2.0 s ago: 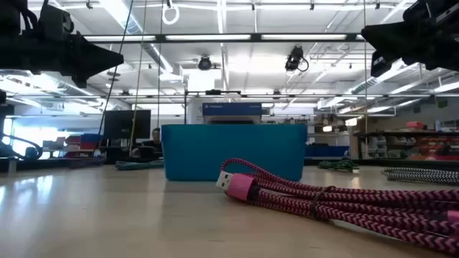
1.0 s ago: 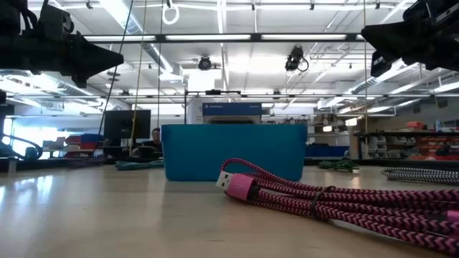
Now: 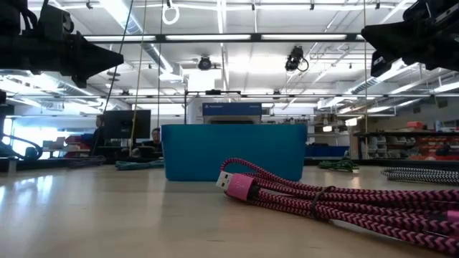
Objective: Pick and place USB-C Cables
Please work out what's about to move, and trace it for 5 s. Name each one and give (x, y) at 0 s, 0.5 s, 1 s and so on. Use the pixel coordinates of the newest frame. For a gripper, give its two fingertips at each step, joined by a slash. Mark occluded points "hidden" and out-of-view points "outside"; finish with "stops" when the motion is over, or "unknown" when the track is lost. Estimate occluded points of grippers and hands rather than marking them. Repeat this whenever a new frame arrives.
robot's left gripper: (124, 61)/(124, 59) (124, 61)/(124, 59) (124, 61)/(124, 59) (124, 61)/(124, 59) (124, 61)/(124, 59) (124, 60)/(124, 57) (124, 60)/(124, 57) (118, 67)/(124, 60) (137, 118)/(147, 117) (142, 152)/(154, 151) (141, 168)/(152, 170)
robot's right gripper: (364, 31)/(361, 33) (364, 31)/(361, 33) (364, 31)/(361, 33) (364, 31)/(361, 33) (364, 31)/(361, 33) (364, 31)/(361, 33) (364, 31)/(361, 33) (363, 31)/(361, 33) (363, 31)/(361, 33) (362, 38)/(360, 40) (362, 44)/(360, 46)

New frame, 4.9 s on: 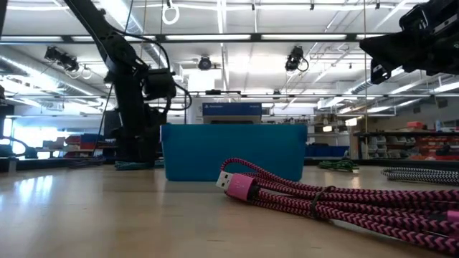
blue braided cable bundle: (141, 165) (139, 165) (171, 119) (198, 78) (213, 89) (217, 100) hidden hidden hidden hidden hidden
robot's left gripper: (140, 166)/(152, 167) (152, 165)/(153, 165) (179, 114)/(180, 114) (206, 78)/(207, 78) (221, 86)/(222, 85) (225, 103)/(226, 102) (206, 111)/(222, 106) (132, 107)/(147, 112) (107, 117)/(121, 122) (107, 124)/(118, 126) (99, 143)/(109, 146)
robot's right gripper: (362, 44)/(360, 46) (362, 43)/(360, 45) (362, 41)/(360, 44) (363, 38)/(360, 40) (364, 30)/(362, 33) (364, 29)/(362, 32) (364, 29)/(362, 32) (364, 30)/(362, 32) (366, 29)/(363, 31) (383, 26)/(379, 30) (386, 25)/(383, 29)

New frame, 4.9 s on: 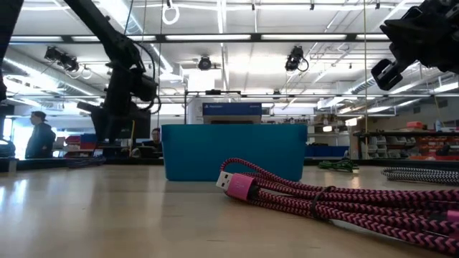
purple braided cable bundle: (87, 163) (87, 163) (86, 163) (85, 163) (84, 163) (81, 163) (85, 163) (86, 163) (136, 134) (183, 100) (211, 83)
robot's left gripper: (100, 142)/(110, 144) (88, 148)/(96, 154) (88, 159)/(95, 163) (89, 160)/(90, 161) (80, 155)/(84, 158) (74, 159)/(80, 163) (77, 163)/(78, 163) (81, 161)/(81, 162) (123, 137)/(123, 137) (179, 95)/(180, 95) (206, 78)/(207, 78)
robot's right gripper: (384, 26)/(381, 29) (390, 23)/(387, 27) (390, 23)/(387, 27) (391, 23)/(387, 27) (391, 23)/(387, 27) (396, 20)/(393, 24) (396, 20)/(393, 24) (396, 20)/(393, 24) (395, 20)/(392, 24) stops

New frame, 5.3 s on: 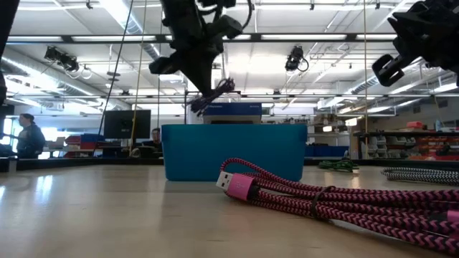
purple braided cable bundle: (212, 97) (210, 111) (209, 116) hidden hidden hidden hidden hidden hidden hidden hidden
robot's left gripper: (208, 96)/(208, 95) (208, 107)/(209, 107) (201, 122)/(208, 120) (216, 114)/(230, 109) (251, 36)/(262, 34) (295, 30)/(299, 25) (266, 37)/(269, 31) (238, 41)/(239, 35) (237, 38)/(236, 29) (233, 34)/(232, 24) (233, 35)/(232, 25)
robot's right gripper: (393, 18)/(389, 22) (385, 12)/(382, 15) (377, 11)/(373, 14) (373, 13)/(370, 16) (365, 45)/(362, 48) (363, 20)/(361, 23) (341, 72)/(340, 76) (323, 99)/(326, 103) (327, 154)/(333, 155) (330, 168)/(336, 168) (334, 166)/(334, 166)

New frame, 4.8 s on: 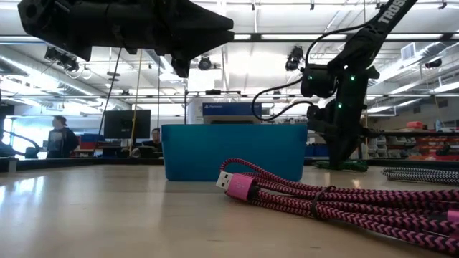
green braided cable bundle: (340, 166) (331, 152) (279, 73) hidden hidden hidden hidden hidden hidden hidden hidden
robot's left gripper: (233, 35)/(232, 25) (233, 37)/(233, 27) (234, 44)/(234, 36) (234, 40)/(235, 31) (234, 37)/(235, 28) (234, 35)/(235, 26) (235, 32)/(235, 22) (235, 32)/(235, 22) (234, 29)/(235, 20) stops
robot's right gripper: (332, 167)/(336, 167) (321, 151)/(322, 151) (271, 73)/(272, 74) (245, 107)/(246, 108) (241, 122)/(245, 126) (240, 117)/(248, 126) (255, 101)/(261, 110) (333, 97)/(339, 105) (416, 108)/(421, 113) outside outside

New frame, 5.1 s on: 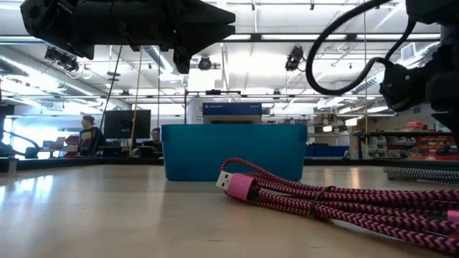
black-and-white braided cable bundle: (429, 175) (427, 173) (402, 119) (350, 97) (308, 82) (281, 80) (262, 107) (255, 118) hidden hidden hidden
robot's left gripper: (234, 29)/(234, 18) (234, 31)/(234, 21) (234, 31)/(234, 21) (234, 30)/(234, 20) (234, 28)/(234, 18) (234, 28)/(234, 18) (234, 28)/(234, 18) (234, 29)/(234, 19) (234, 27)/(234, 17) (233, 24)/(233, 13) (233, 11)/outside
robot's right gripper: outside outside (401, 123)/(402, 124) (333, 89)/(334, 90) (300, 85)/(301, 86) (275, 74)/(276, 76) (250, 110)/(252, 112) (244, 121)/(246, 125) (243, 117)/(250, 127) (263, 75)/(267, 88) (284, 51)/(286, 65)

